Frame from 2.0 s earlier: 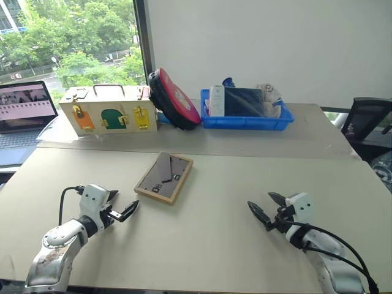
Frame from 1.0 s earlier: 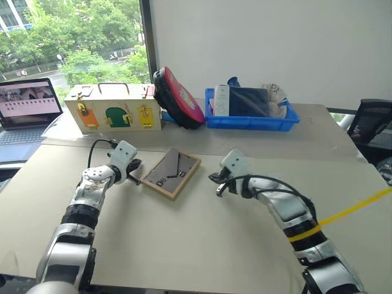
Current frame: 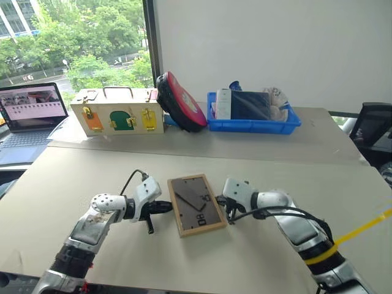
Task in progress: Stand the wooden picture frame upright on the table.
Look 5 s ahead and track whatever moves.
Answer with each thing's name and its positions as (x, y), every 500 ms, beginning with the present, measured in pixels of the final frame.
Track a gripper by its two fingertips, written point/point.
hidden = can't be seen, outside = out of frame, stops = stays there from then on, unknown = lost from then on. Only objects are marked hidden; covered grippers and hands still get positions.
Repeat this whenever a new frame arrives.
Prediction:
wooden picture frame: (197, 205) (202, 206) (200, 204) (196, 203) (196, 203) (196, 203) (196, 203) (198, 202) (194, 200) (178, 176) (200, 181)
left gripper: (173, 207)/(172, 204) (178, 204)/(177, 202) (171, 195)/(171, 192) (136, 189)/(135, 188) (162, 199)/(159, 197) (182, 206)/(175, 205) (189, 207)/(181, 208) (193, 209)/(184, 210) (200, 215)/(195, 214) (184, 197)/(181, 197) (203, 202)/(199, 203)
right gripper: (215, 200)/(216, 197) (223, 214)/(224, 212) (227, 213)/(228, 211) (243, 204)/(244, 202) (232, 197)/(234, 191) (234, 217)/(239, 192) (238, 218)/(243, 192) (217, 216)/(219, 192) (216, 214)/(213, 189) (232, 205)/(237, 183) (200, 186)/(206, 167)

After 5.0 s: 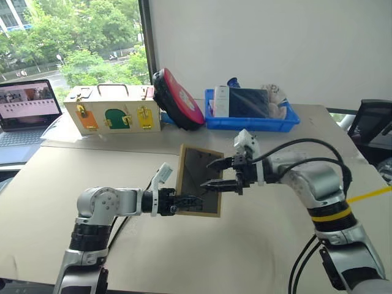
wooden picture frame: (200, 181) (205, 181) (206, 177) (198, 166) (201, 166) (203, 164) (205, 145) (206, 137) (209, 153) (206, 160) (206, 160)
left gripper: (203, 202)/(199, 203) (208, 202)/(203, 203) (208, 197)/(204, 199) (202, 183)/(198, 185) (205, 183)/(201, 185) (200, 182)/(196, 183) (177, 178)/(169, 170) (158, 175)/(146, 160) (155, 180)/(146, 170) (157, 178)/(148, 169) (155, 181)/(143, 170)
right gripper: (200, 186)/(206, 167) (213, 198)/(217, 176) (232, 198)/(237, 175) (246, 176)/(256, 161) (226, 161)/(234, 167) (213, 153)/(219, 167) (211, 150)/(216, 154) (209, 153)/(213, 149) (212, 167)/(216, 164) (208, 173)/(213, 170) (236, 190)/(245, 179)

